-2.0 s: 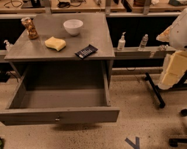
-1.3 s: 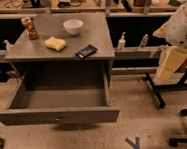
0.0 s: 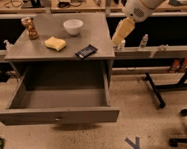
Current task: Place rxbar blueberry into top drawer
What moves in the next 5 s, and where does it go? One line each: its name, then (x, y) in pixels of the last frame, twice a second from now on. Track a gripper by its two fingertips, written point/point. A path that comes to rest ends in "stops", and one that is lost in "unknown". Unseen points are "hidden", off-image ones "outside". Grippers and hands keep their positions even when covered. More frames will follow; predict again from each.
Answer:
robot gripper: (113, 45)/(121, 22) (108, 49)/(116, 27) (96, 58)/(108, 38) (83, 60)/(95, 43) (76, 60)/(87, 44) (75, 59)/(87, 44) (77, 58)/(87, 45) (76, 60)/(86, 46) (75, 61)/(85, 48) (75, 62)/(85, 49) (75, 63)/(84, 50)

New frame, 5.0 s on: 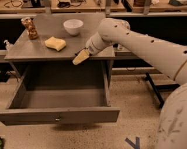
robot gripper: (75, 63)/(84, 50) (77, 59)/(81, 52) stops

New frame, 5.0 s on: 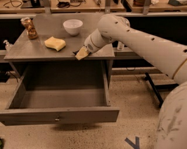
dark blue rxbar snack bar: (84, 52) (84, 52) (84, 52) (84, 52) (84, 52) (84, 52) (84, 52) (84, 52) (84, 52) (82, 50) (81, 47)
robot gripper: (77, 59)/(80, 52) (77, 59)/(80, 52) (77, 59)/(80, 52) (77, 59)/(80, 52) (77, 59)/(80, 52) (77, 59)/(80, 52) (77, 59)/(80, 52) (77, 59)/(80, 52) (77, 59)/(80, 52) (77, 54)/(79, 49) (78, 44)/(79, 39)

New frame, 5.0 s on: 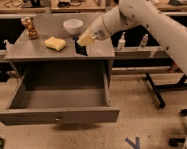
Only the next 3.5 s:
dark blue rxbar snack bar: (81, 47) (78, 50) (75, 53) (72, 60) (71, 65) (72, 72) (72, 79) (71, 81)
robot gripper: (78, 44)/(79, 39) (76, 47)/(77, 41) (74, 49)/(75, 43) (72, 56)/(73, 51) (70, 62)/(72, 56) (72, 69)/(73, 65) (72, 77)/(73, 73) (71, 78)/(72, 74)

